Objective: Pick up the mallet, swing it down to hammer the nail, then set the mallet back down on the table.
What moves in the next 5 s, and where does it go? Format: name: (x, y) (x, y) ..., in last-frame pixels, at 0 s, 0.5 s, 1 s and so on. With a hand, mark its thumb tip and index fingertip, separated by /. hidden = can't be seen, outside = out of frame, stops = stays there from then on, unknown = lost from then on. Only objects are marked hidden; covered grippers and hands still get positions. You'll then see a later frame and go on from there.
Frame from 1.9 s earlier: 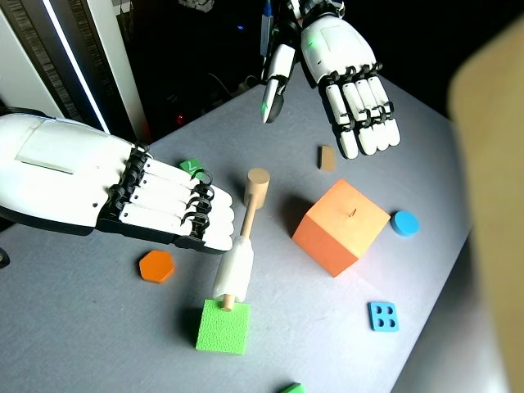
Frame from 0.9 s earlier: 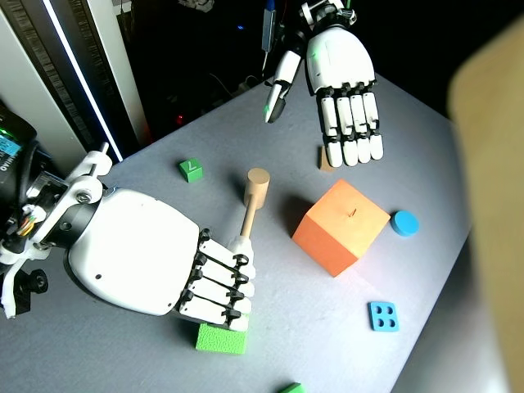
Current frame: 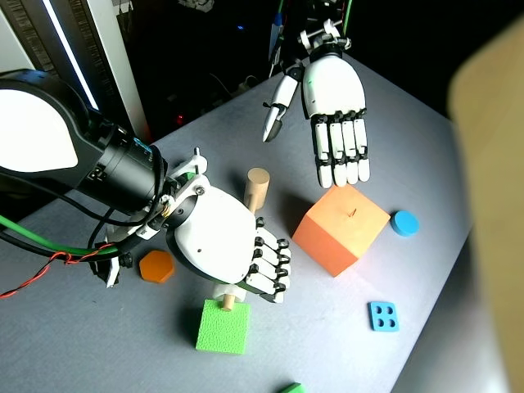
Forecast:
wooden mallet with white grip: (240, 245) (240, 245) (240, 245) (240, 245) (240, 245) (236, 244) (230, 243) (211, 240) (207, 259) (255, 238) (300, 216)
left robot hand: (233, 229)/(286, 254) (237, 235)/(292, 257) (241, 238)/(292, 261) (242, 238)/(289, 258) (242, 239)/(277, 258) (239, 237)/(264, 252) (236, 235)/(250, 244) (220, 230)/(231, 242) (223, 246)/(237, 262) (271, 225)/(284, 244) (313, 205)/(323, 225)
right robot hand: (267, 139)/(326, 186) (270, 148)/(329, 192) (271, 152)/(330, 195) (271, 153)/(331, 195) (274, 155)/(335, 196) stops

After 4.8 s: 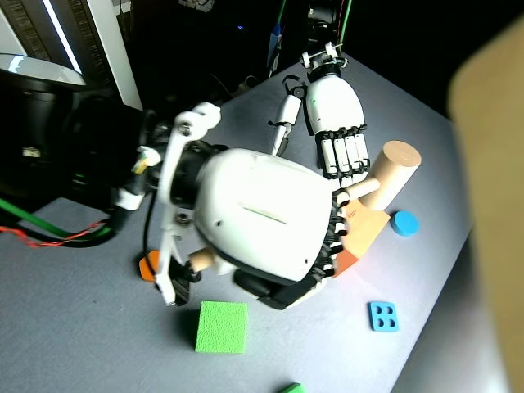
wooden mallet with white grip: (292, 219) (312, 213) (270, 221) (228, 230) (208, 232) (222, 224) (235, 217) (236, 222) (236, 230) (235, 233) (232, 237)
left robot hand: (306, 206)/(318, 226) (324, 203)/(332, 224) (283, 211)/(290, 231) (242, 219)/(249, 238) (222, 220)/(230, 239) (234, 213)/(243, 231) (246, 205)/(256, 223) (250, 202)/(270, 222) (254, 201)/(288, 226) (248, 199)/(293, 227) (224, 198)/(279, 218)
right robot hand: (273, 157)/(335, 197) (273, 157)/(335, 197) (273, 157)/(335, 197) (273, 157)/(335, 197) (274, 155)/(335, 196) (274, 151)/(334, 193) (275, 147)/(333, 191) (266, 136)/(324, 184) (264, 130)/(323, 178) (261, 128)/(319, 178) (259, 128)/(318, 178)

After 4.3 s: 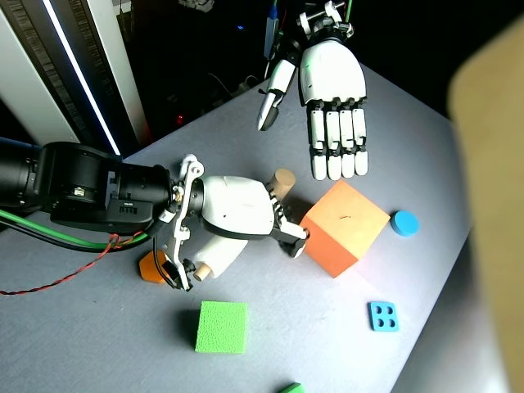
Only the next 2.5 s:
wooden mallet with white grip: (237, 231) (233, 235) (230, 239) stops
left robot hand: (257, 200)/(299, 230) (233, 198)/(284, 222) (209, 197)/(270, 213) (175, 204)/(234, 221) (137, 214)/(194, 234) (115, 219)/(169, 242)
right robot hand: (261, 129)/(319, 178) (260, 128)/(318, 178) (258, 128)/(317, 178) (259, 129)/(309, 165) (260, 131)/(300, 149) (261, 132)/(294, 139)

